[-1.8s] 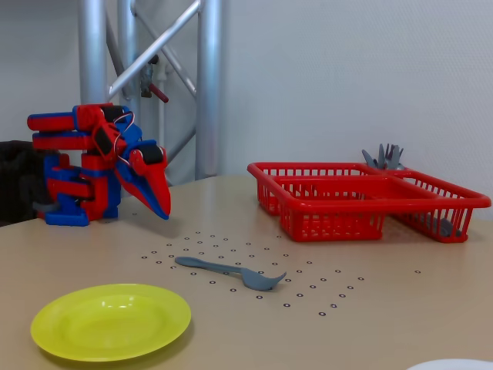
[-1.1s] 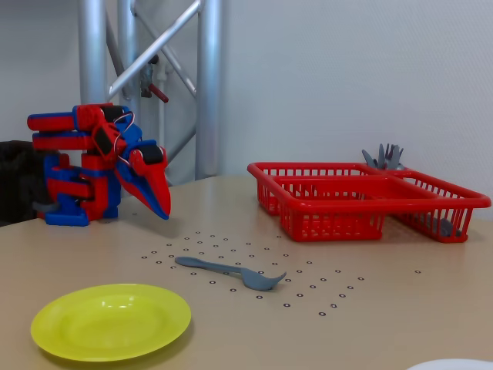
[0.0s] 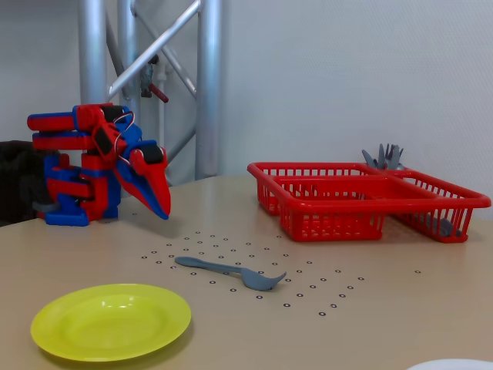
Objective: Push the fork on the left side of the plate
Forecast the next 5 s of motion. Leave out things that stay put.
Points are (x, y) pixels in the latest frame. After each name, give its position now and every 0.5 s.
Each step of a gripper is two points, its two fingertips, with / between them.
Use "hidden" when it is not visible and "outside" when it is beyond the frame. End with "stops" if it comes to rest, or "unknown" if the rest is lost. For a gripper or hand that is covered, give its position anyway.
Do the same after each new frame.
grey plastic fork: (233, 272) (233, 272) (233, 272) (233, 272) (233, 272) (229, 275) (220, 280) (215, 284) (214, 284) (212, 288) (207, 292)
gripper: (172, 224)/(172, 224) (177, 224)/(177, 224) (201, 209)/(201, 209) (235, 239)/(235, 239) (244, 261)/(244, 261) (236, 272)/(236, 272) (225, 279)/(225, 279) (229, 283)/(229, 283) (246, 282)/(246, 282) (248, 287)/(248, 287) (233, 293)/(233, 293)

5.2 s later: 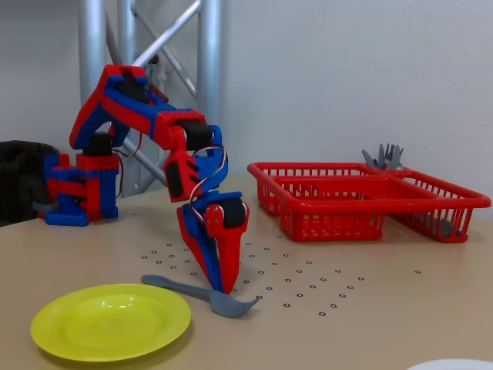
gripper: (228, 296)/(228, 296) (232, 294)/(231, 294) (231, 254)/(231, 254) (201, 266)/(201, 266) (184, 276)/(183, 276) (177, 283)/(177, 283) (196, 264)/(196, 264) (217, 281)/(217, 281) (211, 286)/(211, 286) (199, 287)/(199, 287) (183, 287)/(183, 287)

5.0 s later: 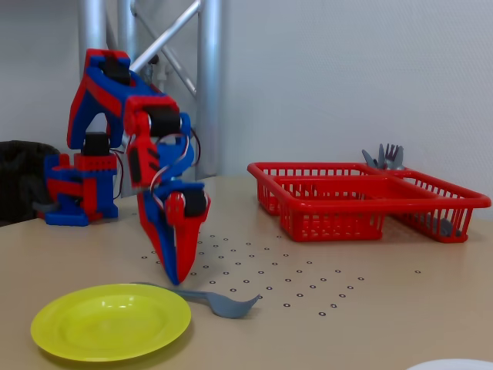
gripper: (183, 287)/(183, 287) (227, 264)/(227, 264) (236, 279)/(236, 279) (235, 293)/(235, 293) (226, 299)/(226, 299) (221, 303)/(221, 303) (217, 271)/(217, 271) (208, 197)/(208, 197) (198, 191)/(198, 191) (197, 198)/(197, 198) (174, 223)/(174, 223)

